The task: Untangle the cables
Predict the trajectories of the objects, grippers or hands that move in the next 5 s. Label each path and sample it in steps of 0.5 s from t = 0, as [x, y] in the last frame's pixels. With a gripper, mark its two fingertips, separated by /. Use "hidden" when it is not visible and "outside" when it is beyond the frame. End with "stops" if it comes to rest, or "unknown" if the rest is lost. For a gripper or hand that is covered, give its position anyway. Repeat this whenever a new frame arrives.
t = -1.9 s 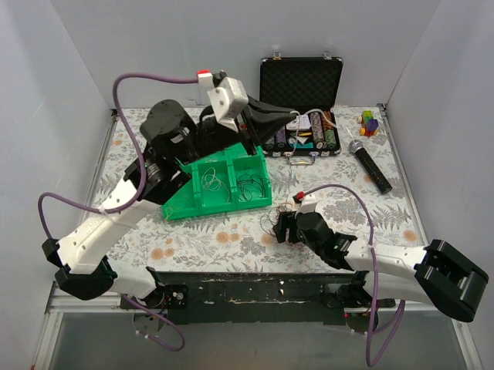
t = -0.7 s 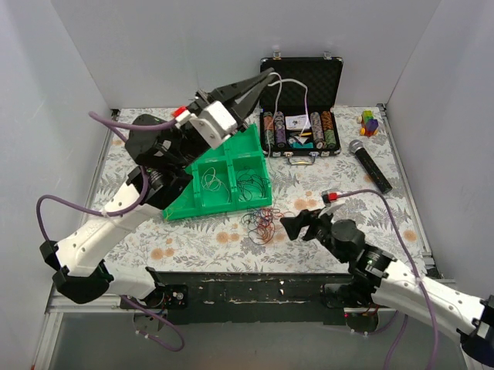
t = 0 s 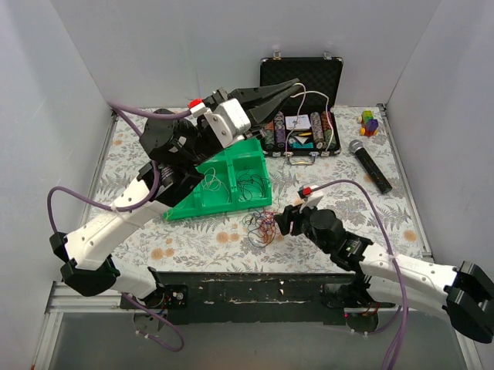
white cable: [302, 127] [306, 125] [281, 89] [250, 97] [226, 103] [229, 100] [232, 96] [225, 102] [199, 114] [221, 93] [209, 102]
blue cable: [259, 227] [259, 227] [288, 235] [291, 236] stops
tangle of red and dark wires: [263, 226] [263, 226] [285, 231] [288, 233] [290, 234] stops
robot's left gripper: [300, 80]/[301, 83] [304, 72]/[305, 74] outside outside outside [156, 1]/[160, 2] [212, 27]/[214, 29] outside outside outside outside
robot's right gripper: [275, 215]/[288, 209] [269, 207]/[280, 203] [281, 222]/[291, 220] [288, 232]/[299, 231] [289, 232]/[299, 231] [292, 233]/[302, 232] stops

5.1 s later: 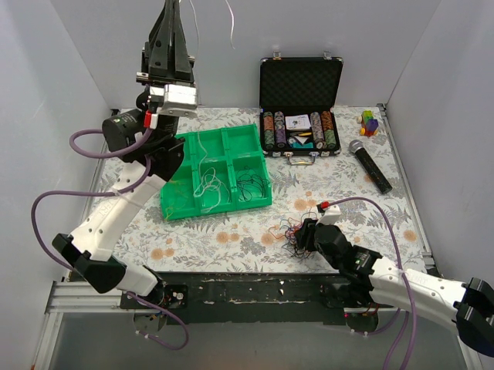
white cable: [202, 108] [191, 111] [202, 97] [200, 112] [208, 134] [211, 152] [209, 159] [206, 163] [205, 169] [206, 176] [209, 178]
robot's left gripper: outside outside [162, 3]/[165, 4] [166, 20]/[169, 21] [186, 57]/[188, 58] [191, 98]/[193, 99] [185, 115]/[187, 117] [181, 128]/[183, 129] [176, 139]/[177, 140] [162, 138]/[163, 138] [184, 141]/[186, 142]

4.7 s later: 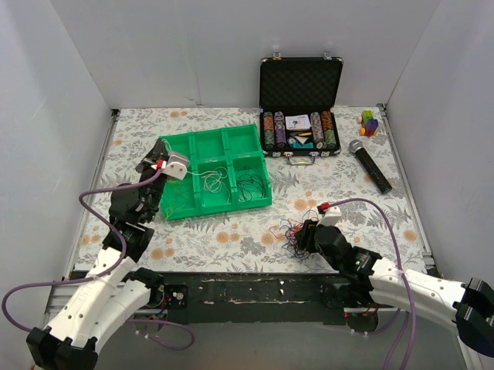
white cable: [205, 177] [211, 180] [213, 181] stops
robot's left gripper: [161, 138]/[163, 139] [199, 146]/[200, 147] [220, 152]/[221, 154] [210, 151]/[212, 152] [206, 161]/[207, 162] [229, 164]/[230, 165] [226, 170]/[227, 171] [219, 172]/[220, 173] [219, 177]/[222, 181] [219, 151]/[230, 166] [263, 204]/[264, 228]

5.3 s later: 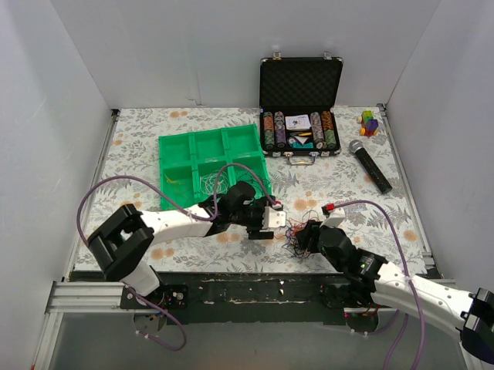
blue cable: [294, 237] [294, 237] [294, 237] [295, 236] [294, 221] [290, 198] [290, 184] [287, 175] [265, 192] [263, 201] [267, 198]
tangle of red and dark wires: [295, 234] [296, 235] [297, 235] [297, 236] [296, 233] [293, 229] [292, 226] [290, 224] [260, 233] [250, 233] [253, 233]
robot's left gripper: [274, 212]/[273, 234] [287, 215]/[285, 226] [286, 220]/[284, 228] [287, 218]/[287, 220] [282, 190]/[282, 192] [284, 131]/[285, 133] [301, 89]/[302, 91] [287, 90]/[289, 92] [284, 132]/[285, 134] [288, 139]/[289, 141] [291, 132]/[292, 134]
robot's right gripper: [296, 232]/[308, 232] [297, 233]/[308, 232] [297, 233]/[309, 232] [298, 235]/[310, 234] [295, 236]/[306, 235] [293, 233]/[304, 233] [284, 222]/[298, 224] [287, 223]/[301, 222] [284, 223]/[297, 217] [269, 228]/[280, 221] [249, 226]/[258, 218]

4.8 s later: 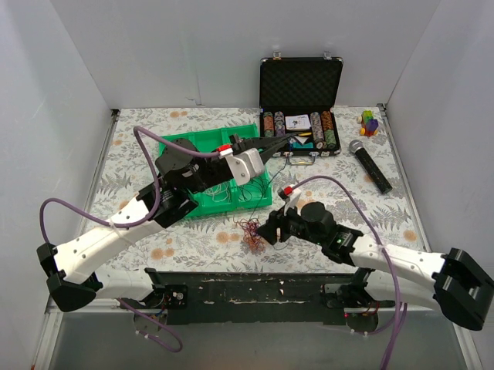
blue cable: [266, 199] [267, 197] [268, 196] [269, 194] [270, 194] [278, 172] [250, 114] [262, 138] [269, 142] [262, 146] [267, 136]
tangle of red and dark wires: [252, 234] [255, 231] [259, 228] [262, 226] [264, 222] [269, 220] [286, 228] [291, 226] stops
robot's left gripper: [291, 135]/[291, 137] [288, 126]/[289, 128] [277, 113]/[278, 115] [280, 122]/[281, 124] [283, 120]/[284, 122] [280, 77]/[282, 80] outside outside/[229, 1] [266, 49]/[268, 51] [272, 53]/[274, 55] [248, 49]/[250, 50]
robot's right gripper: [255, 230]/[265, 221] [251, 221]/[256, 218] [266, 231]/[278, 224] [267, 219]/[277, 213] [268, 218]/[268, 218] [279, 226]/[279, 226] [295, 242]/[295, 242] [302, 241]/[302, 241] stops

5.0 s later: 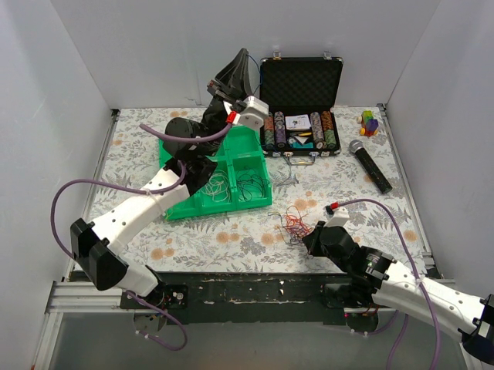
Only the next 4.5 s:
blue cable: [267, 135] [252, 131] [247, 130] [245, 128] [244, 127] [242, 126] [238, 113] [236, 107] [236, 124] [238, 138]
robot's left gripper: [246, 49]/[248, 50] [248, 51]/[250, 53] [241, 56]/[243, 57] [246, 47]/[248, 48] [238, 22]/[240, 23] [237, 42]/[239, 43] [230, 25]/[232, 26] [224, 14]/[226, 15] [230, 47]/[232, 48] [233, 74]/[235, 75]

